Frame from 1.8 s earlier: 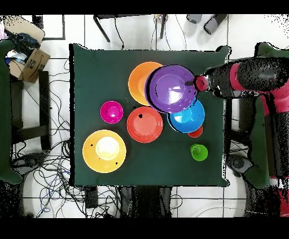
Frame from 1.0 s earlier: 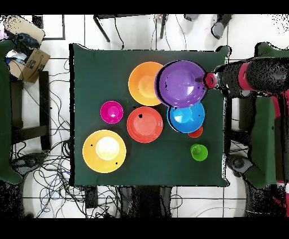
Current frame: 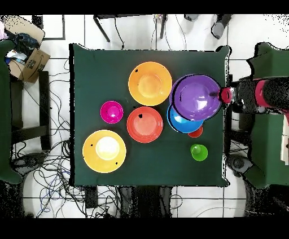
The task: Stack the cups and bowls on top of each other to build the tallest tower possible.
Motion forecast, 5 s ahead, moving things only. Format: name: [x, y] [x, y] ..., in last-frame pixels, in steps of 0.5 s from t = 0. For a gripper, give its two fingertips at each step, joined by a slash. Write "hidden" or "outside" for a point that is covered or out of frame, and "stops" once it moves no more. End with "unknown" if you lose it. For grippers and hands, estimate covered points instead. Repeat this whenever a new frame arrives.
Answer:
purple bowl: [196, 98] [202, 111] [200, 120] [195, 121] [194, 118] [194, 116] [191, 114] [190, 113] [188, 113] stops
gripper: [211, 90]/[211, 90] [218, 104]/[218, 104] [216, 114]/[216, 114] [210, 116]/[210, 116] [209, 114]/[209, 114] [209, 112]/[209, 112] [208, 110]/[208, 110] [204, 108]/[204, 108] [200, 108]/[200, 108] stops

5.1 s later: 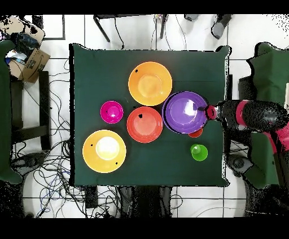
gripper: [200, 107]/[200, 107] [200, 107]/[200, 107] [198, 108]/[203, 107] [196, 108]/[203, 107] [196, 108]/[202, 107] [196, 108]/[203, 106] [196, 108]/[203, 106] [197, 108]/[204, 106] [198, 106]/[206, 105] [197, 105]/[204, 103] [194, 103]/[202, 101]

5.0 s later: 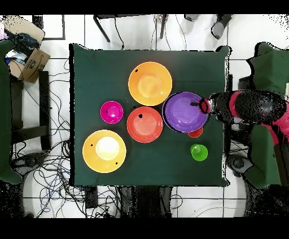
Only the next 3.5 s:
gripper: [194, 103]/[201, 100] [190, 99]/[198, 97] [190, 97]/[198, 94] [197, 91]/[205, 89] [204, 87]/[212, 86] [210, 84]/[218, 83] [210, 76]/[220, 75] [205, 61]/[215, 59]

